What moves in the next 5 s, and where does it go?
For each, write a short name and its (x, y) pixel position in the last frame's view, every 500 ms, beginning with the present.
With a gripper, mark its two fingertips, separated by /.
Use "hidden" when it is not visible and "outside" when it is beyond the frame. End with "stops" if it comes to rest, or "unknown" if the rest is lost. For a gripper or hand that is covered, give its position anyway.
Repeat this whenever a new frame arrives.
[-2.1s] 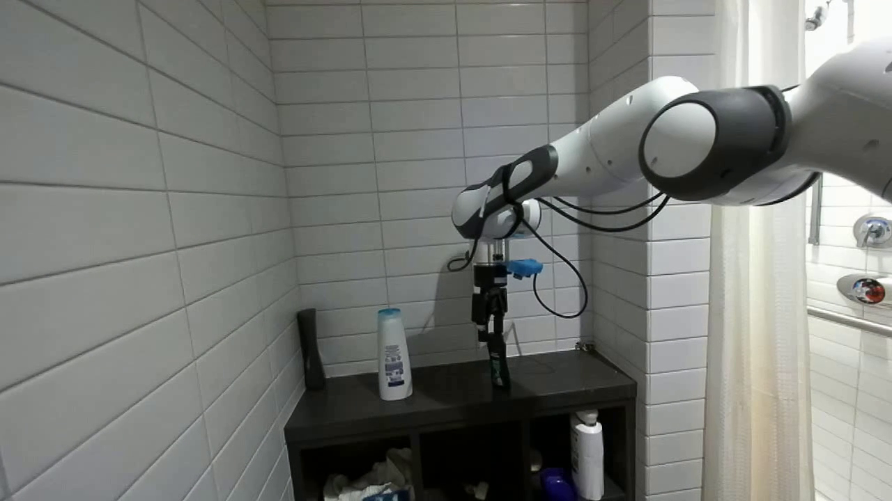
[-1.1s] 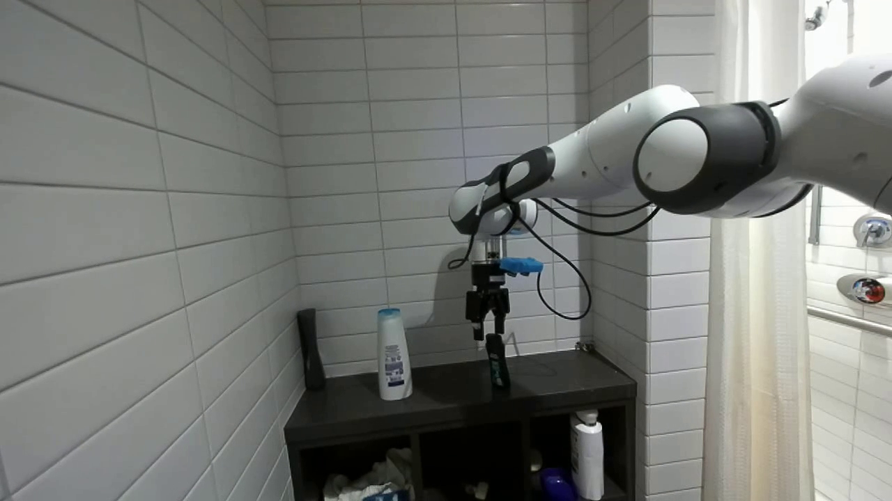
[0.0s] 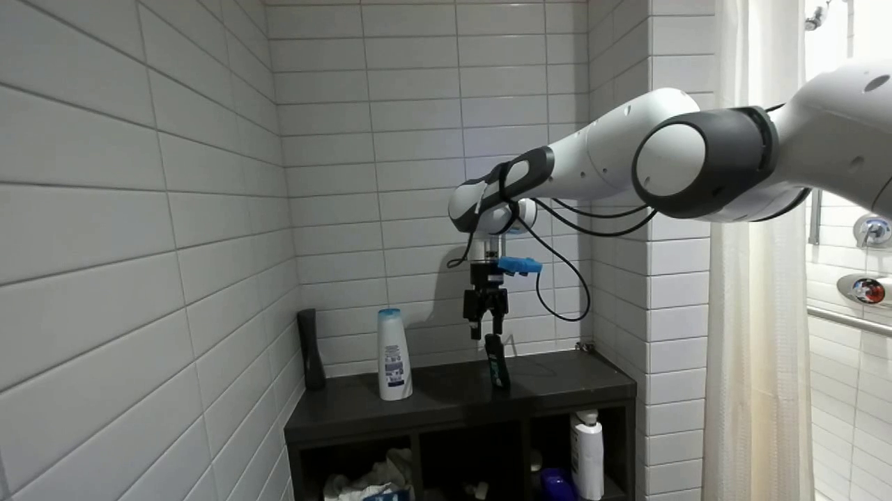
gripper: (497, 335)/(477, 340) (497, 335)/(477, 340) (504, 334)/(482, 339) (513, 333)/(491, 338) (531, 346)/(510, 353) (551, 359)/(531, 367) (550, 359)/(530, 367) (538, 354)/(518, 363) (526, 350)/(506, 359) stops

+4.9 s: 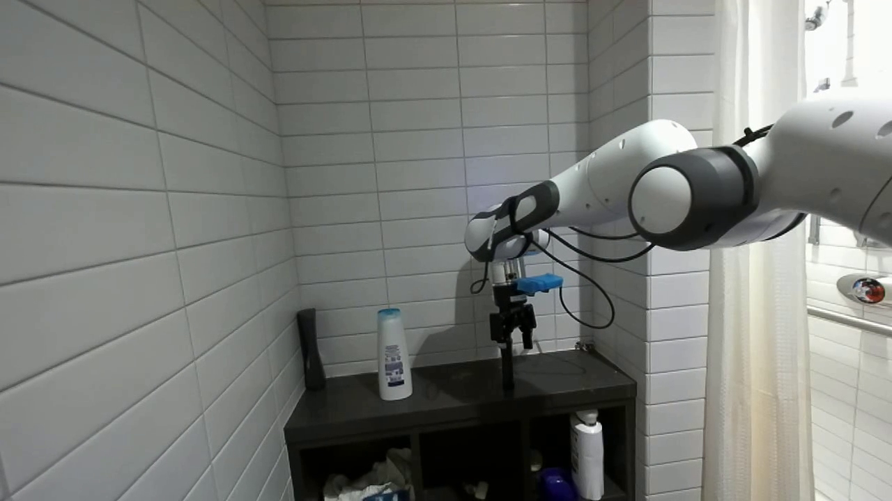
gripper: (528, 350)/(508, 360) (531, 349)/(511, 358) (528, 351)/(515, 358) (522, 354)/(519, 356) (520, 354)/(519, 354) (519, 346)/(510, 352) (517, 336)/(500, 347) (517, 337)/(499, 348) (516, 338)/(499, 349) (512, 345)/(502, 351) (512, 345)/(502, 351)

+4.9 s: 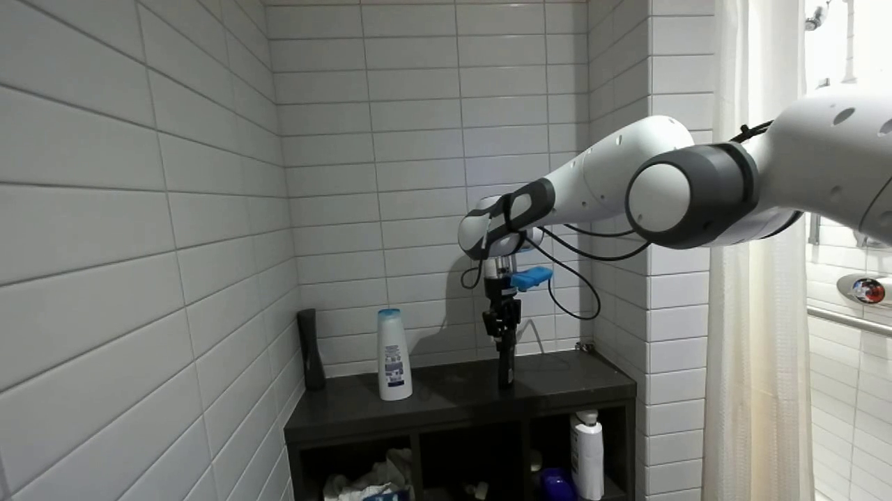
dark green bottle: (506, 359) (506, 356) (502, 331) (497, 316) (497, 306) (503, 309) (510, 319) (517, 328) (522, 336) (524, 342) (526, 348)
gripper: (512, 345)/(502, 351) (512, 341)/(503, 348) (507, 319)/(498, 326) (502, 303)/(493, 310) (502, 291)/(493, 298) (509, 300)/(499, 307) (517, 308)/(508, 315) (524, 314)/(514, 321) (530, 326)/(521, 332) (531, 331)/(521, 337) (533, 335)/(523, 341)

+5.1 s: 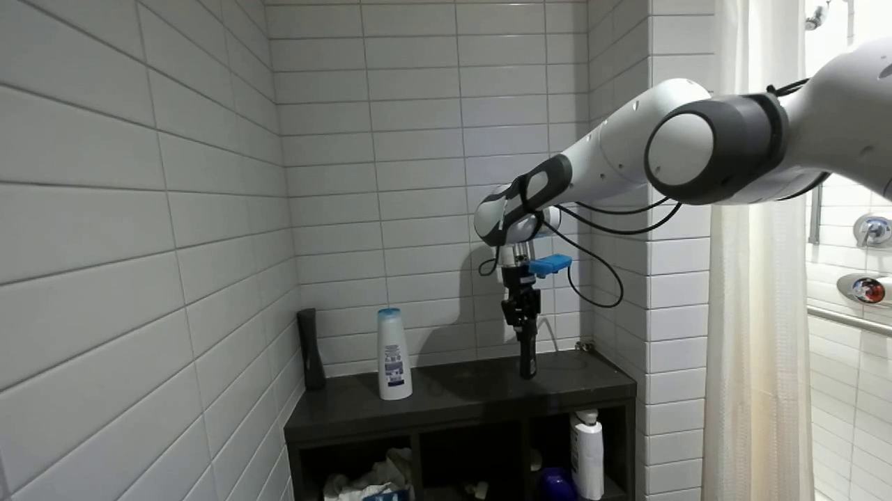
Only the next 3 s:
gripper: (533, 336)/(523, 342) (535, 339)/(526, 345) (538, 344)/(528, 350) (543, 343)/(532, 350) (548, 341)/(529, 352) (530, 331)/(512, 343) (512, 319)/(494, 331)

